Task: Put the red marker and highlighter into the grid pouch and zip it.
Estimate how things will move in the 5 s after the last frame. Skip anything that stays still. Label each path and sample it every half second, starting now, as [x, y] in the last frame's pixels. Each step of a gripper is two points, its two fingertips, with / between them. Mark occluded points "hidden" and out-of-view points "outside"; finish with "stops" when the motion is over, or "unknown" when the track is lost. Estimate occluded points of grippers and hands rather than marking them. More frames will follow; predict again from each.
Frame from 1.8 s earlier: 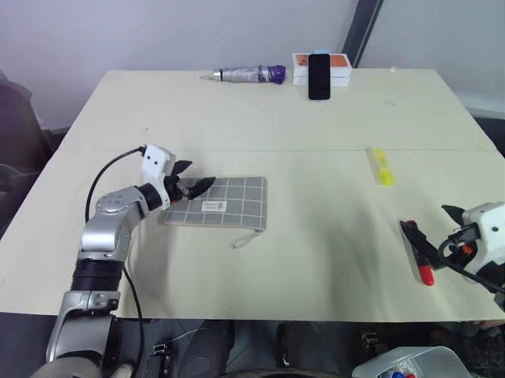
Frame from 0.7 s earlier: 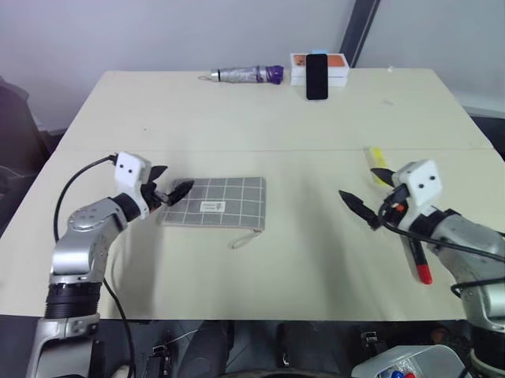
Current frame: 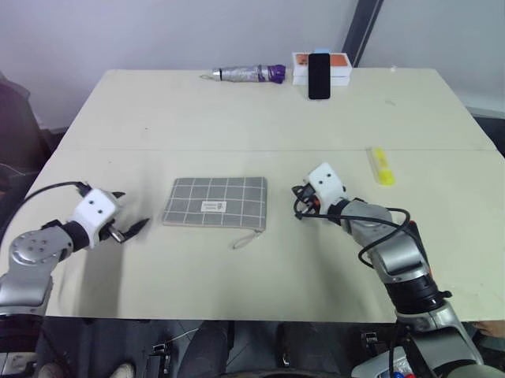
grey grid pouch: [215, 202] [217, 202] [218, 204] [217, 205] [228, 191] [242, 173] [256, 156] [264, 155] [273, 152] [275, 144] [273, 145]
left gripper: [125, 193]/[150, 218] [158, 186]/[164, 221] [181, 191]/[180, 230] [196, 208]/[193, 231] [208, 199]/[207, 214] [220, 184]/[222, 192] [231, 169]/[238, 171] [237, 169]/[244, 172] [244, 166]/[249, 170] [245, 160]/[250, 165] [243, 162]/[248, 166]
right gripper: [291, 189]/[294, 187] [271, 193]/[274, 189] [265, 192]/[269, 188] [264, 191]/[267, 187] [270, 179]/[280, 172] [277, 165]/[297, 154] [285, 150]/[313, 135] [276, 154]/[282, 150] [249, 176]/[253, 173] [254, 187]/[267, 170] [311, 181]/[334, 158]

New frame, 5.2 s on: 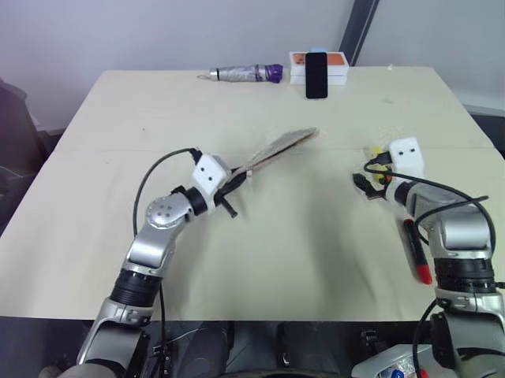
grey grid pouch: [274, 151] [275, 160] [274, 158] [274, 158] [274, 158] [274, 157] [276, 166] [279, 177] [279, 185] [282, 198] [284, 199]
yellow highlighter: [380, 165] [381, 165] [360, 150] [331, 160] [327, 165] [325, 168] [317, 179] [308, 193] [297, 205] [314, 210] [308, 211]
left gripper: [244, 167]/[249, 172] [245, 176]/[251, 181] [245, 175]/[250, 180] [245, 175]/[251, 180] [245, 175]/[251, 180] [245, 174]/[251, 178] [250, 183]/[254, 188] [256, 195]/[258, 200] [261, 207]/[260, 213] [263, 213]/[262, 220] [266, 213]/[264, 219]
right gripper: [353, 174]/[377, 160] [377, 175]/[391, 172] [361, 165]/[372, 155] [336, 176]/[347, 164] [331, 181]/[342, 169] [330, 184]/[340, 172] [321, 194]/[330, 181] [312, 204]/[318, 191] [301, 215]/[305, 201] [320, 218]/[324, 204] [311, 220]/[315, 204]

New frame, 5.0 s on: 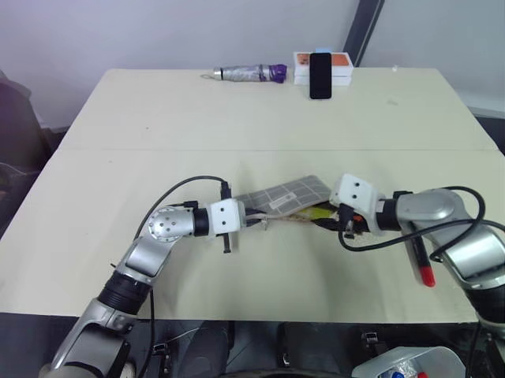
grey grid pouch: [284, 199] [298, 182] [313, 169] [321, 173] [309, 172] [307, 174] [305, 177] [309, 185] [311, 187] [310, 181] [304, 162]
yellow highlighter: [308, 211] [316, 187] [327, 169] [335, 175] [325, 174] hidden hidden hidden hidden hidden hidden
red and black marker: [421, 254] [423, 255] [425, 257] [417, 253] [363, 202] [359, 202] [355, 203] [350, 205] [334, 198] [322, 185] hidden
left gripper: [266, 213]/[264, 219] [272, 194]/[274, 200] [280, 180]/[285, 186] [286, 182]/[291, 188] [276, 181]/[281, 187] [275, 183]/[279, 190] [274, 187]/[277, 194] [277, 193]/[279, 200] [281, 196]/[284, 203] [279, 184]/[283, 189] [275, 171]/[281, 175]
right gripper: [311, 220]/[315, 204] [359, 234]/[380, 218] [404, 258]/[438, 246] [423, 269]/[432, 264] [375, 218]/[382, 209] [371, 215]/[378, 206] [368, 217]/[375, 206] [364, 216]/[371, 206] [345, 213]/[356, 188] [328, 196]/[345, 164] [309, 179]/[319, 162]

